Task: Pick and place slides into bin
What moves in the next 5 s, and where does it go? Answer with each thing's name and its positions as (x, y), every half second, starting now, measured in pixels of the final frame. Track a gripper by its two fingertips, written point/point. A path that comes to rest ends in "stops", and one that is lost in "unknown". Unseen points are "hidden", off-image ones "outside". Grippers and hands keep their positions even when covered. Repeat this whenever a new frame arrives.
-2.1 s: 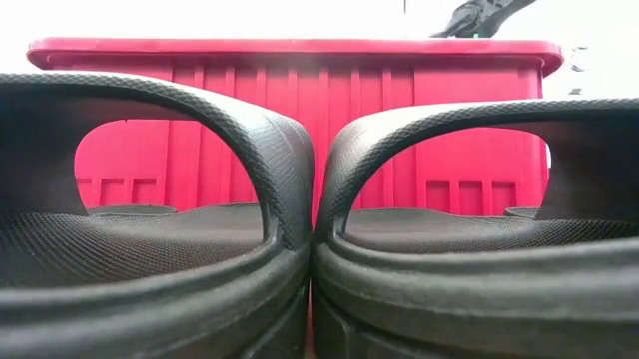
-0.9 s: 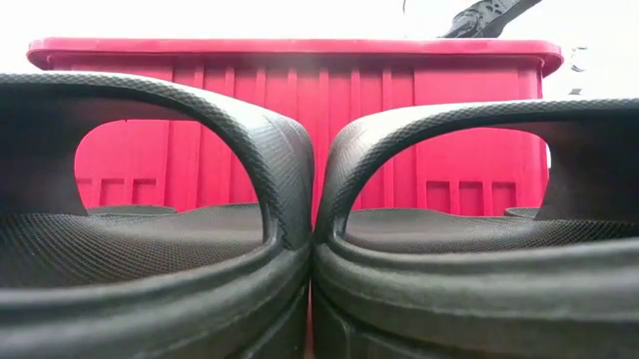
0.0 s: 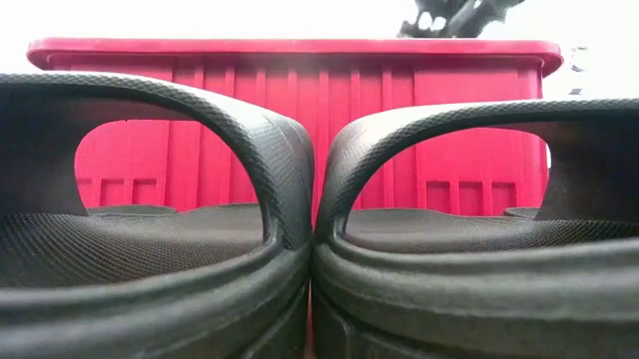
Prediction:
left gripper: outside outside (294, 16)/(300, 15) (306, 64)/(316, 62) (308, 93)/(320, 91) (310, 111)/(321, 109) (312, 94)/(322, 90) (319, 32)/(326, 21) outside outside outside
right gripper: (394, 85)/(406, 88) (412, 13)/(421, 14) (473, 5)/(478, 5) (471, 5)/(476, 5) (441, 18)/(449, 19) (437, 43)/(447, 46) (431, 50)/(441, 53) (402, 66)/(413, 69) (389, 98)/(401, 100) (384, 130)/(396, 132) (384, 142)/(396, 144)

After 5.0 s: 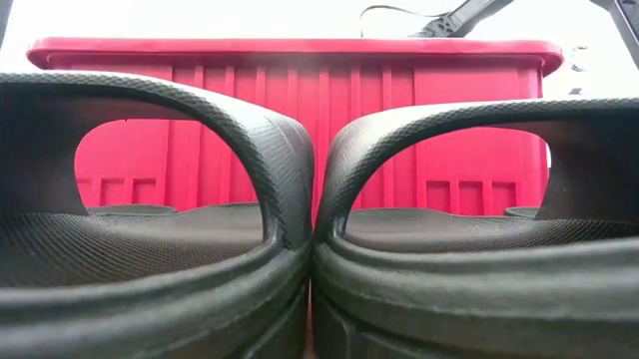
right gripper: (384, 142)/(396, 144) (384, 142)/(396, 144) (395, 110)/(407, 112) (422, 70)/(431, 72) (458, 24)/(465, 25) (493, 5)/(516, 11) (529, 19)/(576, 33) (579, 102)/(621, 109) (601, 170)/(637, 175) (600, 212)/(637, 216) (607, 214)/(637, 218)

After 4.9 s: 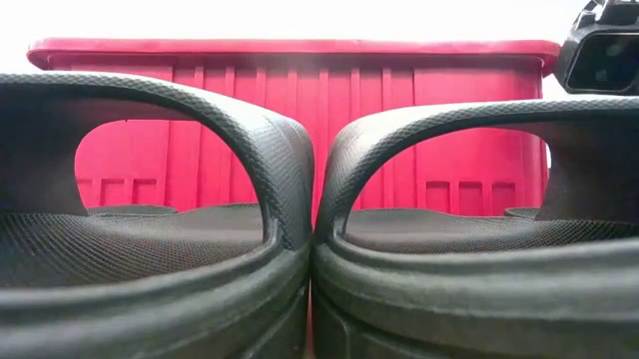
black slide sandal: (604, 219) (610, 218) (615, 216) (618, 213) (600, 193) (546, 121) (578, 48) (551, 10) hidden hidden (404, 10)
black slide sandal: (484, 244) (484, 244) (484, 244) (484, 241) (486, 231) (495, 209) (494, 236) (493, 243) stops
right gripper: (604, 214)/(637, 218) (617, 212)/(637, 216) (629, 209)/(637, 213) (628, 203)/(637, 207) (622, 178)/(634, 182) (597, 111)/(610, 116) outside outside outside outside (424, 5)/(434, 14)

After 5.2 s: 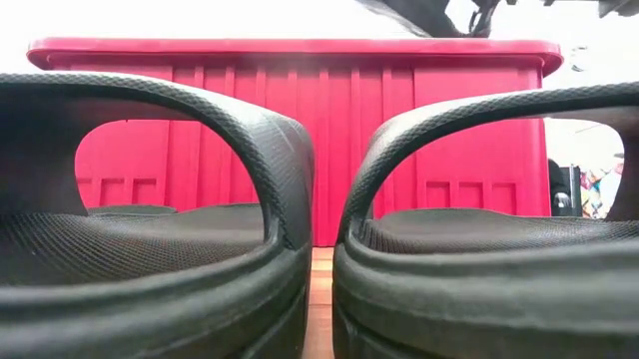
black slide sandal: (404, 10) (366, 21) (334, 30) hidden hidden hidden hidden hidden hidden hidden hidden
right gripper: (424, 5)/(434, 14) (384, 13)/(394, 22) (351, 31)/(361, 40) (355, 83)/(363, 90) (384, 107)/(393, 113) (389, 113)/(399, 119) (391, 113)/(401, 119) (402, 114)/(413, 120) (421, 102)/(435, 108) (419, 112)/(433, 118) (422, 114)/(436, 120)

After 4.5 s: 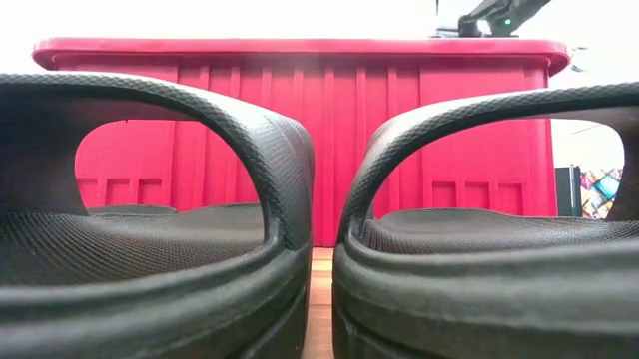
red plastic bin: (304, 142) (309, 142) (313, 142) (313, 142) (315, 142) (323, 141) (332, 140) stops
right gripper: (419, 112)/(433, 118) (422, 114)/(436, 120) (424, 116)/(438, 122) (424, 116)/(438, 122) (433, 108)/(447, 114) (433, 116)/(447, 122) (433, 116)/(447, 122) (432, 115)/(450, 122) (430, 111)/(454, 119) (431, 99)/(455, 105) (427, 91)/(452, 96)

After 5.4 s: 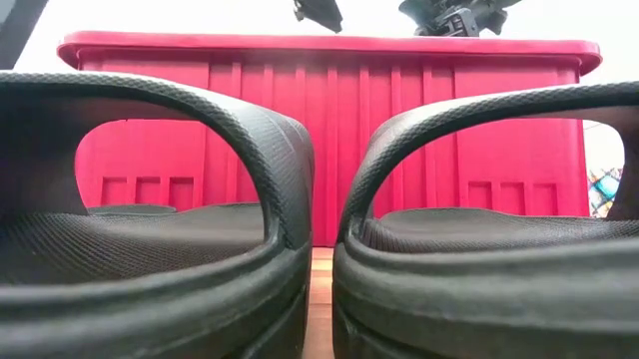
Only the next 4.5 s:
left gripper: (335, 33)/(341, 29) (347, 60)/(356, 56) (339, 72)/(349, 69) (334, 77)/(345, 75) (329, 80)/(340, 78) (323, 81)/(334, 79) (298, 85)/(310, 84) (272, 92)/(284, 92) (271, 100)/(283, 100) (274, 105)/(286, 105)
right gripper: (423, 85)/(449, 90) (423, 85)/(449, 90) (421, 85)/(447, 90) (421, 85)/(447, 90) (421, 85)/(446, 90) (419, 85)/(445, 90) (411, 68)/(433, 73) (401, 37)/(415, 37) (420, 6)/(433, 8) (422, 1)/(435, 3)

